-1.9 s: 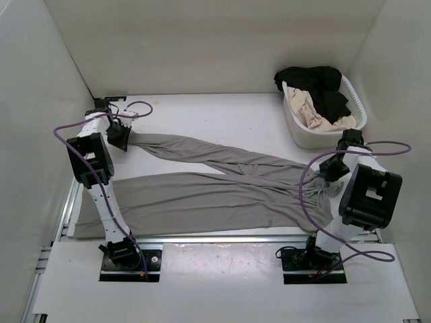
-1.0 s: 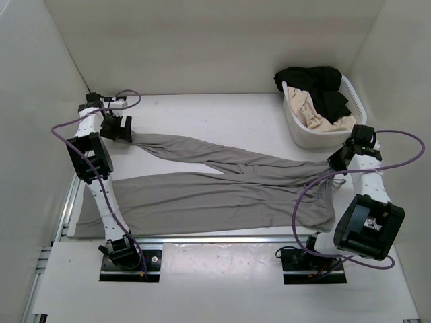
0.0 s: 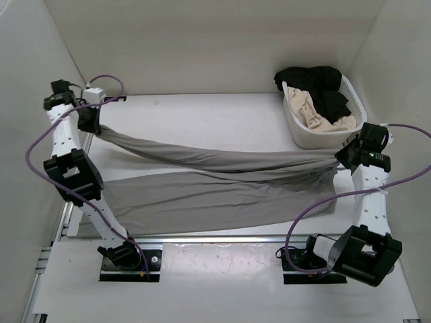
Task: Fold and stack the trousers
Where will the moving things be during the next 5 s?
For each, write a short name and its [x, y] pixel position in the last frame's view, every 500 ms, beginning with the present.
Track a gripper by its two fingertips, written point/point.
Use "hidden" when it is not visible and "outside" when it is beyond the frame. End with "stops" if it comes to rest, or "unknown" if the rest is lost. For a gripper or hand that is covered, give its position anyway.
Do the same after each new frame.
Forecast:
grey trousers: [209, 188] [198, 198] [198, 199] [200, 197] [202, 195] [203, 193] [205, 188] stops
robot's left gripper: [99, 133]/[99, 133] [99, 179]/[99, 179] [102, 182]/[103, 182] [102, 180]/[102, 180] [89, 157]/[90, 157] [98, 169]/[98, 169] [100, 140]/[101, 140] [119, 130]/[130, 130] [109, 144]/[121, 144] [118, 140]/[124, 140] [126, 143]/[126, 143]
robot's right gripper: [341, 158]/[341, 158] [321, 197]/[332, 210] [337, 172]/[348, 187] [326, 193]/[327, 195] [347, 164]/[347, 164] [354, 170]/[354, 170] [349, 173]/[349, 173] [346, 176]/[346, 176] [345, 178]/[345, 178] stops

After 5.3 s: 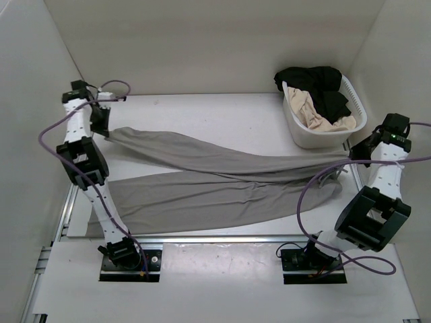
grey trousers: [208, 185] [209, 181] [211, 181] [204, 192] [203, 200] [203, 203] [203, 203] [203, 199] [208, 189] [215, 180] [215, 180]
robot's left gripper: [107, 135]/[107, 135] [65, 138]/[65, 138] [69, 136]/[69, 136] [79, 211]/[79, 211] [68, 220]/[68, 220] [71, 232]/[82, 232] [101, 183]/[108, 187] [113, 197]/[117, 199] [119, 161]/[124, 163] [121, 164]/[130, 166] [122, 169]/[131, 170]
robot's right gripper: [352, 158]/[352, 158] [354, 152]/[354, 152] [354, 140]/[354, 140] [339, 180]/[339, 180] [346, 194]/[346, 194] [344, 198]/[353, 213] [317, 186]/[318, 186] [311, 194]/[311, 194] [311, 171]/[316, 177] [320, 168]/[331, 188] [318, 171]/[325, 187]

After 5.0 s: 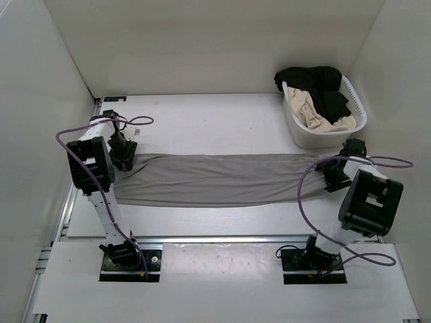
grey trousers: [215, 180] [215, 181] [205, 183] [196, 183] stops
robot's left gripper: [122, 169]/[131, 170] [122, 162]/[134, 164] [122, 178]/[133, 180] [127, 183]/[138, 185] [126, 175]/[138, 178] [124, 135]/[137, 138] [208, 159]/[217, 173] [213, 183]/[217, 188] [212, 187]/[212, 187] [193, 200]/[201, 208] [195, 181]/[203, 189]
robot's right gripper: [318, 171]/[325, 187] [333, 182]/[334, 184] [294, 166]/[296, 166] [227, 174]/[229, 175] [199, 190]/[218, 191] [195, 188]/[219, 186] [274, 182]/[297, 191] [273, 184]/[294, 193] [273, 191]/[293, 201] stops

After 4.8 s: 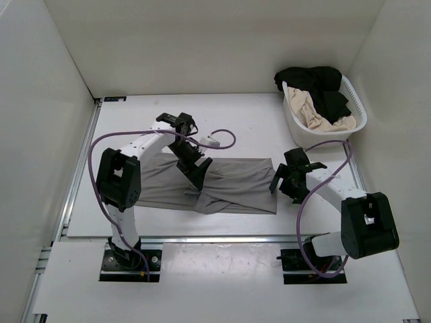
robot's left gripper: [193, 181]/[202, 190] [190, 197]/[200, 202] [191, 174]/[204, 184] [184, 176]/[199, 185] [190, 182]/[200, 187] [189, 178]/[202, 184] [201, 179]/[203, 180] [205, 164]/[206, 165] [195, 167]/[207, 173] [183, 165]/[197, 173] [182, 184]/[194, 191]
robot's right gripper: [273, 191]/[293, 201] [272, 196]/[293, 203] [260, 182]/[281, 188] [259, 181]/[280, 188] [246, 192]/[259, 192] [249, 193]/[267, 195] [263, 198]/[279, 203] [266, 199]/[282, 205] [265, 196]/[282, 203] [259, 189]/[272, 193] [261, 190]/[281, 197]

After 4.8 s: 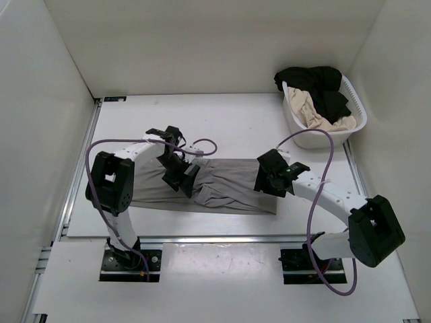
grey trousers: [193, 184] [193, 184] [207, 185] [238, 186] [235, 186] [211, 187] [195, 188] [190, 188] stops
robot's left gripper: [179, 190]/[191, 196] [174, 176]/[188, 184] [132, 176]/[150, 179] [142, 174]/[159, 179] [148, 181]/[164, 186] [163, 183]/[165, 183] [171, 188]/[171, 188] [162, 184]/[166, 184] [132, 151]/[142, 153] [167, 153]/[178, 168] [178, 177]/[179, 178]
robot's right gripper: [258, 189]/[273, 193] [268, 192]/[284, 200] [280, 190]/[280, 190] [322, 166]/[322, 166] [285, 164]/[285, 164] [207, 167]/[207, 167] [180, 168]/[180, 168] [161, 182]/[161, 183] [155, 178]/[170, 176] [215, 185]/[234, 188] [215, 198]/[225, 200]

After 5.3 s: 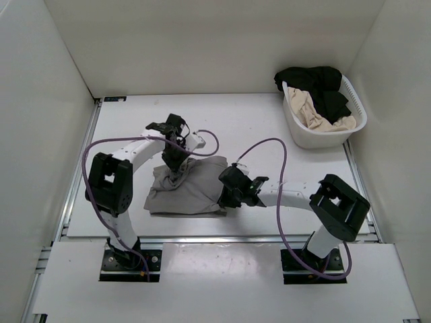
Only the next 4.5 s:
grey trousers: [189, 188] [190, 188] [189, 189] [190, 190] [192, 188] [204, 179] [212, 172] stops
robot's left gripper: [176, 170]/[176, 170] [155, 143]/[169, 153] [156, 159]/[169, 169] [158, 165]/[168, 171] [150, 178]/[163, 186] [155, 174]/[168, 181] [161, 159]/[173, 165] [138, 132]/[156, 137] [105, 151]/[127, 151] [105, 153]/[127, 153]
robot's right gripper: [219, 203]/[220, 203] [220, 205]/[221, 205] [220, 206]/[221, 206] [219, 204]/[237, 206] [221, 178]/[238, 183] [234, 162]/[236, 163] [238, 155]/[256, 163] [262, 143]/[286, 151] [290, 152]/[316, 162] [290, 159]/[316, 168]

